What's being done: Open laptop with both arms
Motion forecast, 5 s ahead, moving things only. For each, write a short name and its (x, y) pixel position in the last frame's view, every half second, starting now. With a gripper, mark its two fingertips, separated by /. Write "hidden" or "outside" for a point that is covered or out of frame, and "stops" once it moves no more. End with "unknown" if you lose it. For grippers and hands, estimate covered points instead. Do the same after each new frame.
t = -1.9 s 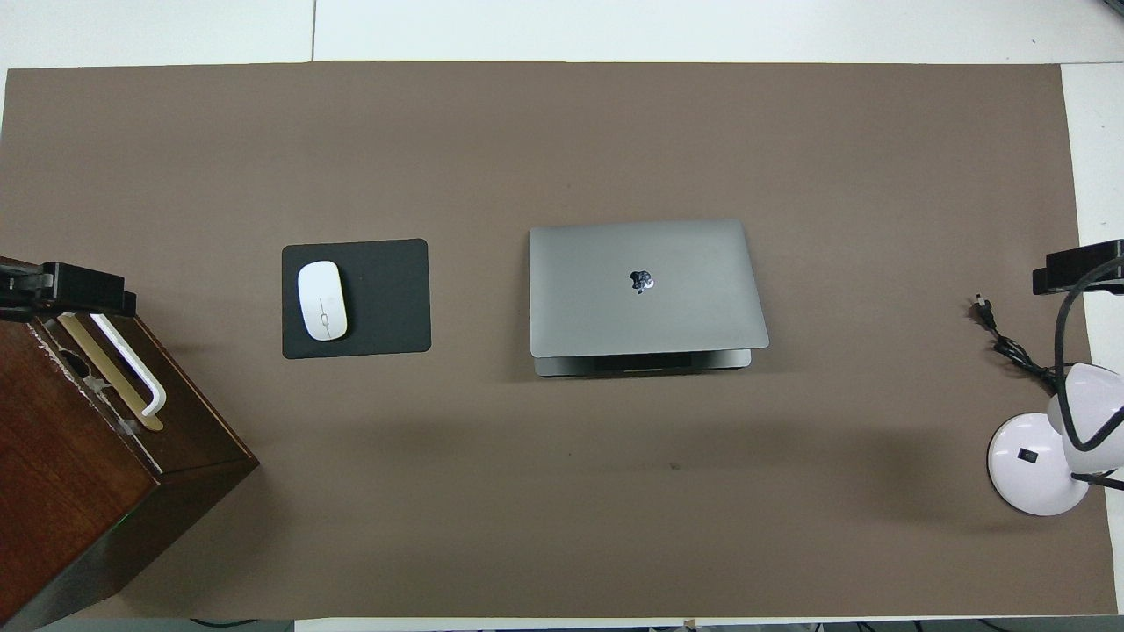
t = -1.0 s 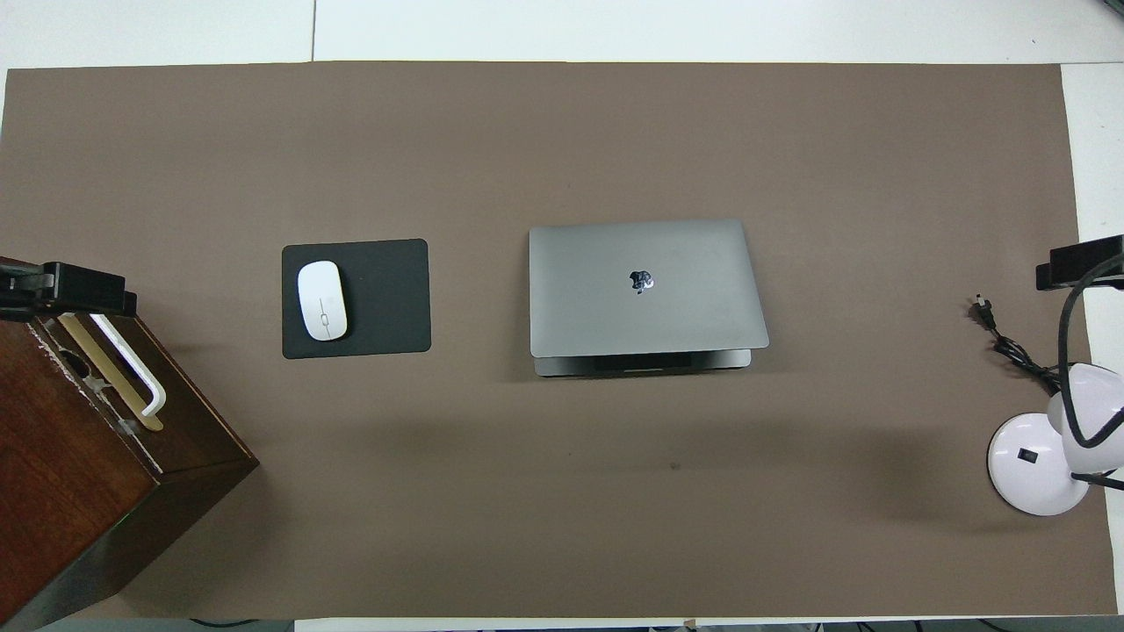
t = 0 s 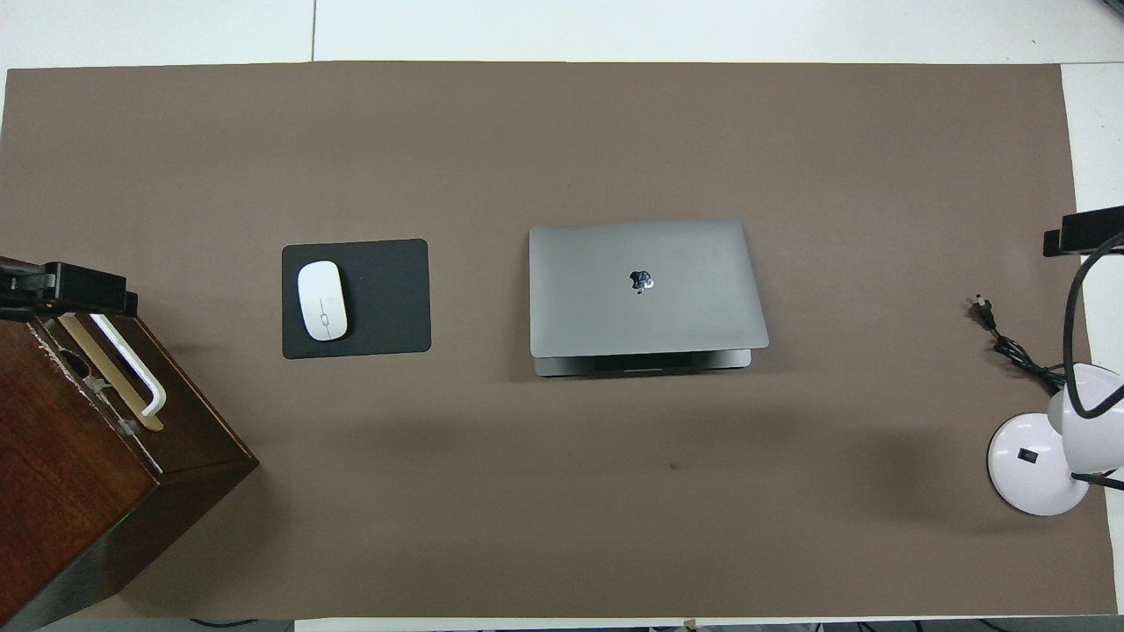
robot's left gripper: (126, 304)/(29, 310) (125, 304)/(29, 310) (102, 308)/(77, 310) (92, 309)/(91, 309) (175, 302)/(174, 302) (258, 338)/(257, 338) (329, 370)/(328, 370) (386, 362)/(385, 361) (445, 342)/(444, 342) (480, 346)/(480, 346) (507, 363)/(507, 363)
robot's right gripper: outside/(1054, 243) outside/(1052, 242) outside/(1042, 230) (1056, 193)/(984, 161) (990, 162)/(952, 112) (887, 204)/(872, 158) (808, 261)/(812, 213) (726, 341)/(738, 290) (701, 395)/(704, 345) (696, 405)/(691, 356) (695, 405)/(686, 355)

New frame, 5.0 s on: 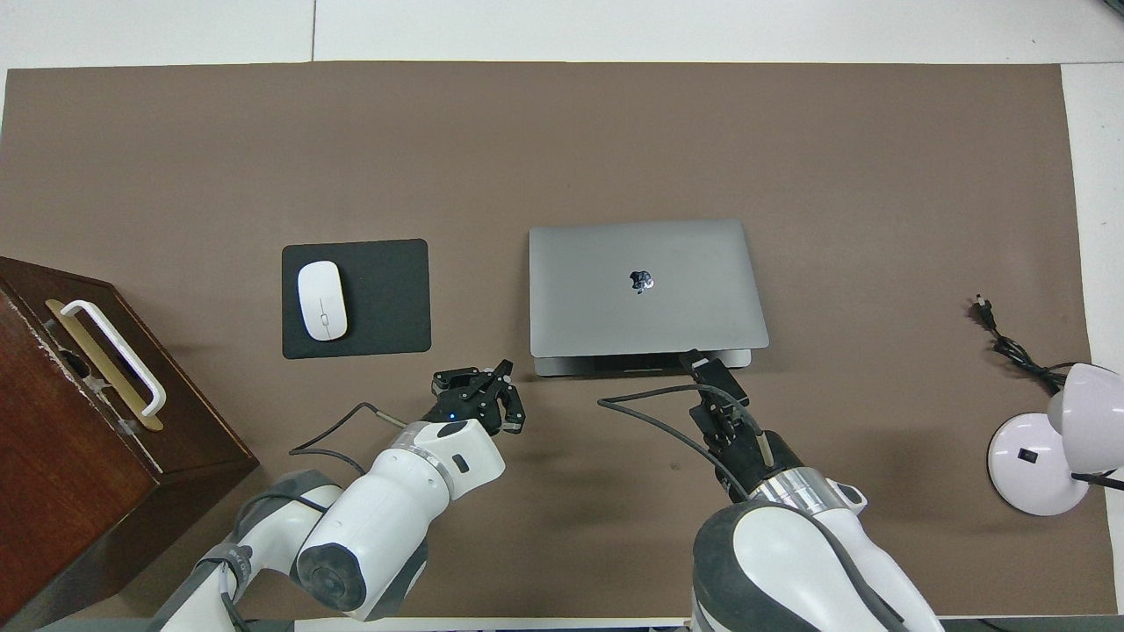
robot's left gripper: (507, 363)/(507, 363) (528, 362)/(528, 362) (543, 355)/(542, 355) (547, 351)/(546, 351) stops
robot's right gripper: (695, 405)/(686, 355) (694, 401)/(683, 351) (691, 374)/(683, 322) (683, 363)/(674, 310) (683, 358)/(674, 305) (686, 338)/(678, 285) (675, 319)/(668, 265) (671, 281)/(666, 224) (687, 227)/(689, 167) (736, 161)/(748, 94) (735, 160)/(746, 93)

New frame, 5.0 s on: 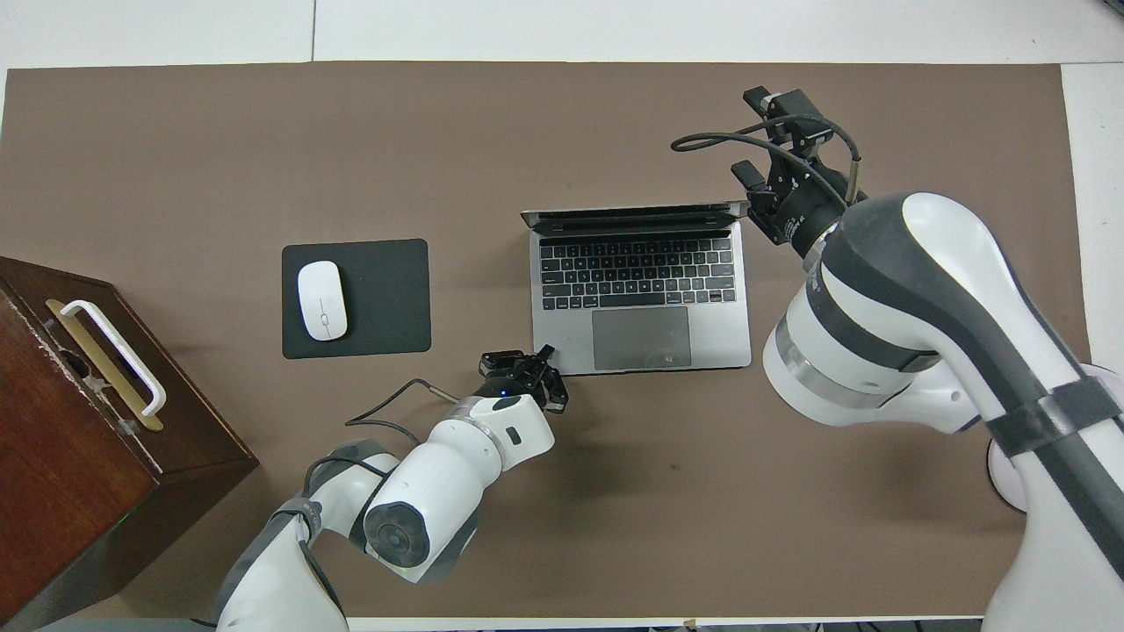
robot's left gripper: (551, 349)/(550, 349) (551, 349)/(550, 349) (551, 349)/(550, 349) (551, 349)/(550, 348) (555, 345)/(555, 345) (555, 341)/(554, 341) (548, 332)/(547, 332) (523, 316)/(522, 315) (480, 323)/(479, 323) (413, 324)/(413, 323) (326, 337)/(326, 337)
robot's right gripper: (735, 160)/(746, 93) (752, 116)/(771, 43) (852, 23)/outside outside (1092, 29)/outside outside/(1116, 91) outside outside/(1033, 294) (1073, 292)/(970, 279) (1108, 278)/(997, 269) (1105, 265)/(995, 257)

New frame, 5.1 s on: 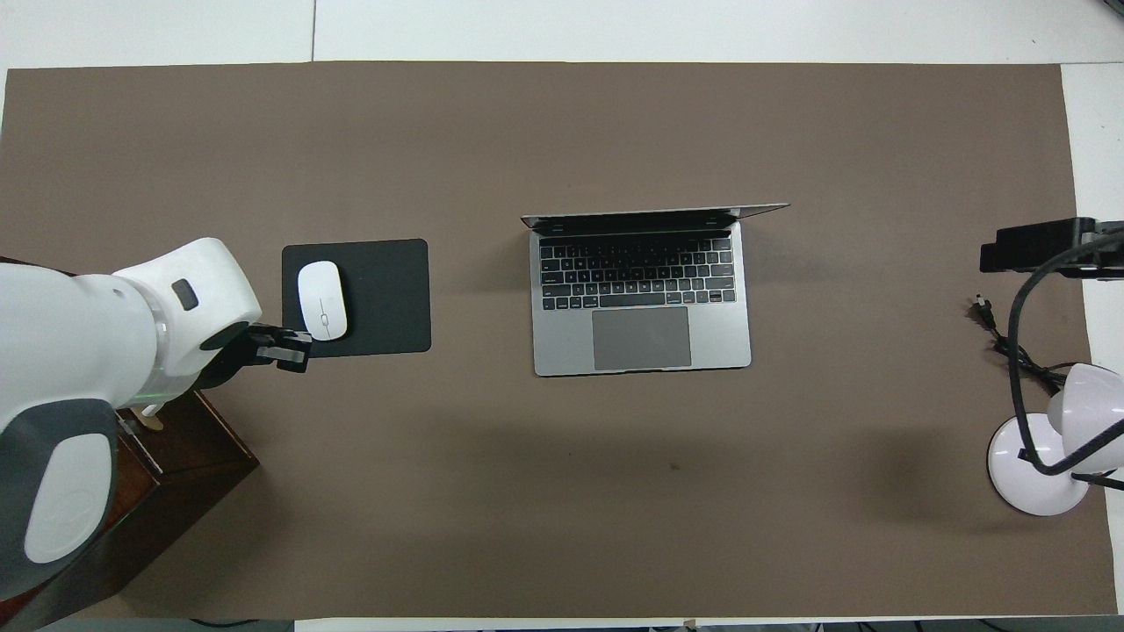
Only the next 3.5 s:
robot's left gripper: (304, 339)/(291, 336) (239, 337)/(160, 329) (121, 343)/(34, 341) (104, 319)/(12, 333) (57, 303)/outside (55, 318)/outside (66, 327)/outside (65, 299)/outside
robot's right gripper: (1100, 265)/(991, 257) (1112, 268)/(1004, 258) outside/(1029, 261) outside/(1028, 264) (1122, 287)/(1019, 271) (1117, 291)/(1015, 276) outside/(1026, 277) outside/(1031, 279)

